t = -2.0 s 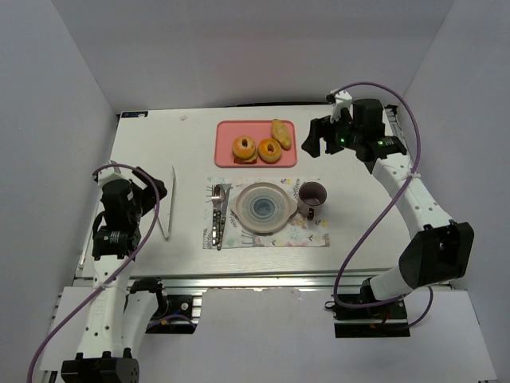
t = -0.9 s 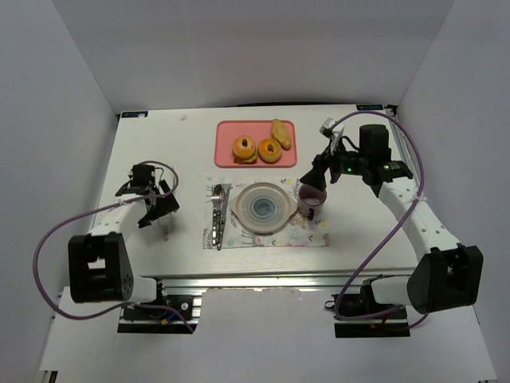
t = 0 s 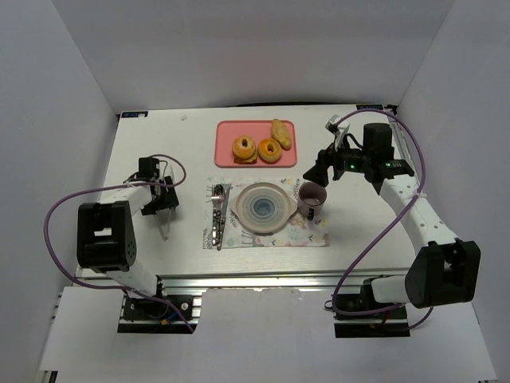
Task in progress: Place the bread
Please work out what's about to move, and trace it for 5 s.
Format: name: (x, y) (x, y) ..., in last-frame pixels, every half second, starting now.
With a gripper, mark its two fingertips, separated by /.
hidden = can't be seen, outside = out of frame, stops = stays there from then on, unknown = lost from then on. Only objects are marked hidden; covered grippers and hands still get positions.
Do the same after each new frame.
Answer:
metal tongs: (164, 203) (166, 203) (182, 162) (204, 158) (217, 157) (220, 159) (223, 160) (224, 163) (228, 178) (241, 210) (241, 203)
orange glazed bagel: (244, 147) (244, 147) (244, 147) (244, 147) (244, 147) (244, 147) (245, 147) (246, 147) (254, 161) (272, 200) (272, 201)
robot's left gripper: (154, 211)/(174, 205) (163, 207)/(168, 206) (181, 173)/(190, 165) (209, 164)/(220, 158) (211, 168)/(223, 162) (215, 165)/(226, 159) (219, 169)/(229, 163) (221, 165)/(227, 161) (224, 193)/(230, 190) (236, 219)/(242, 217) (230, 216)/(243, 213)

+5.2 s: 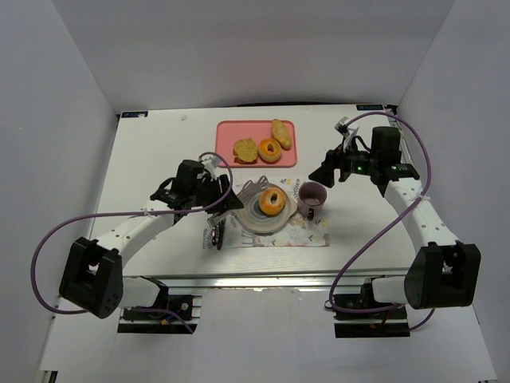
metal tongs: (241, 200) (221, 169) (221, 158) (222, 162) (225, 167) (225, 162) (220, 160) (232, 207) (224, 218) (223, 211) (206, 193)
slice of bread: (245, 151) (245, 151) (245, 151) (246, 151) (247, 151) (246, 144) (244, 134) (264, 184) (254, 199) stops
robot's left gripper: (231, 207)/(243, 205) (213, 177)/(226, 173) (213, 165)/(226, 162) (220, 169)/(231, 167) (222, 174)/(229, 172) (223, 166)/(228, 164) (219, 168)/(224, 167) (231, 214)/(235, 213) (221, 225)/(230, 224) (217, 216)/(229, 215) (193, 198)/(204, 196)

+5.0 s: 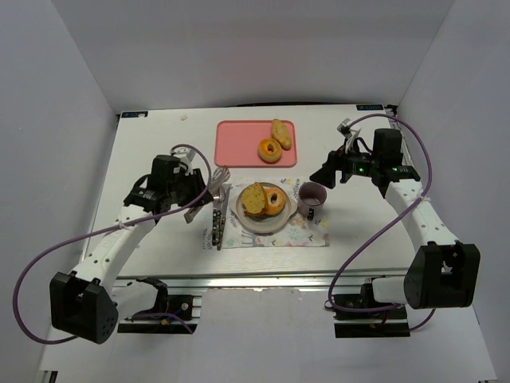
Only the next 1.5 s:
metal tongs: (208, 193) (174, 188) (168, 191) (165, 191)
robot's left gripper: (202, 198)/(212, 197) (161, 196)/(180, 194) (152, 199)/(176, 195) (138, 173)/(164, 162)
robot's right gripper: (310, 177)/(322, 166) (310, 178)/(322, 167) (311, 180)/(323, 167) (319, 161)/(339, 154)

